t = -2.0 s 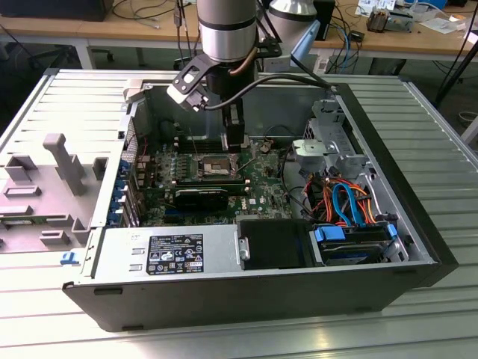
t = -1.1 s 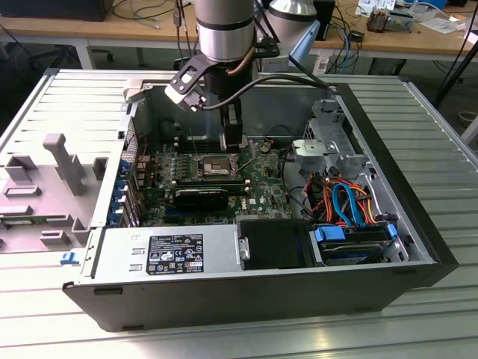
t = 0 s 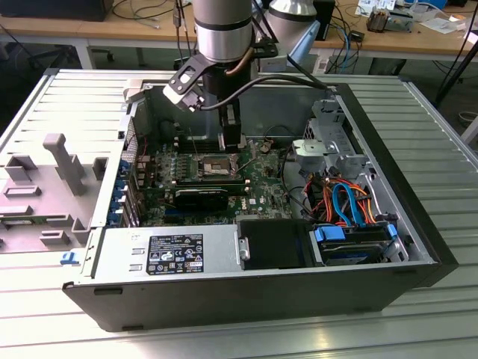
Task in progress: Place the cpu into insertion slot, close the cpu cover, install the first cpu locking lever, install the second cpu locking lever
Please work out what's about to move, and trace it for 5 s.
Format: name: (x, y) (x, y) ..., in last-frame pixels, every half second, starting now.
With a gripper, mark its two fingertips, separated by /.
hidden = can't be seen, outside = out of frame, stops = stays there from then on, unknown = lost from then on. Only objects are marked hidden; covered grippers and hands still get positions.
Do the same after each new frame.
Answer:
square CPU chip: (232, 141) (231, 141) (230, 141) (230, 141) (229, 141) (229, 141) (227, 141) (226, 141) (225, 141) stops
gripper: (231, 152)/(229, 136) (231, 152)/(228, 136) (230, 152)/(228, 136) (229, 152)/(227, 136) (228, 152)/(226, 136) (228, 152)/(225, 136) (226, 152)/(224, 136) (225, 152)/(223, 136) stops

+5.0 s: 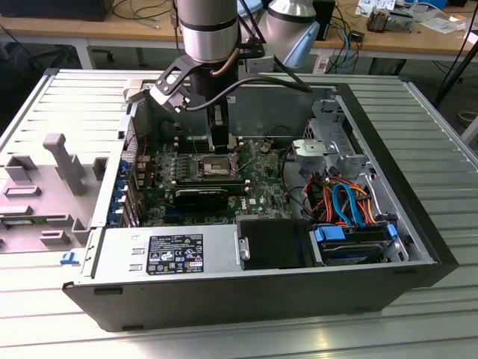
square CPU chip: (222, 142) (221, 142) (219, 142) (218, 142) (217, 142) (216, 142) (215, 142) (215, 142) stops
gripper: (221, 152)/(220, 136) (220, 152)/(218, 136) (219, 153)/(217, 136) (217, 153)/(216, 136) (216, 153)/(214, 136) (215, 153)/(214, 136) (214, 153)/(213, 136) (213, 153)/(212, 137) stops

